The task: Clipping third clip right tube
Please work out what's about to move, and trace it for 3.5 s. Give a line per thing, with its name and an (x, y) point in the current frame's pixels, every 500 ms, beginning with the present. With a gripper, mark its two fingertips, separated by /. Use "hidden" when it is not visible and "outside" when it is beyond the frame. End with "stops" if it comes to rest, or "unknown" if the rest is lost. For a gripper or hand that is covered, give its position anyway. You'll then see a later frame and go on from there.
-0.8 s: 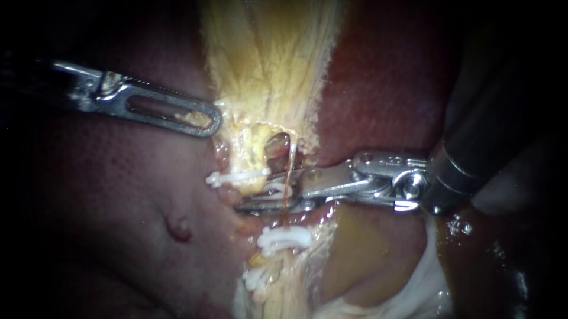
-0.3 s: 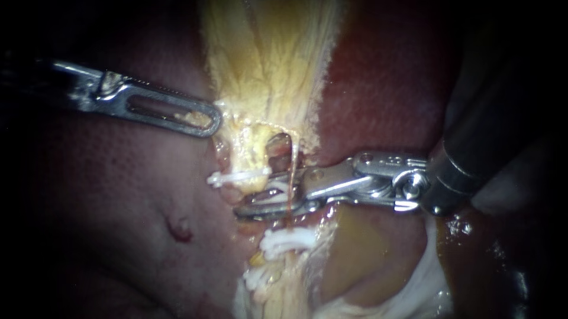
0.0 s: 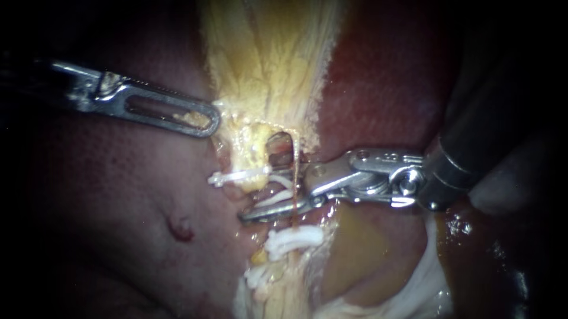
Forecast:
white surgical clip: (271, 190) (305, 179) (336, 168) (315, 166) (297, 175) (298, 177) (300, 184) (302, 183)
right gripper: (240, 219)/(245, 175) (276, 207)/(273, 164) (309, 196)/(304, 152) (286, 190)/(289, 149) (267, 198)/(268, 159) (270, 202)/(266, 163) (272, 214)/(264, 173) (272, 213)/(264, 172)

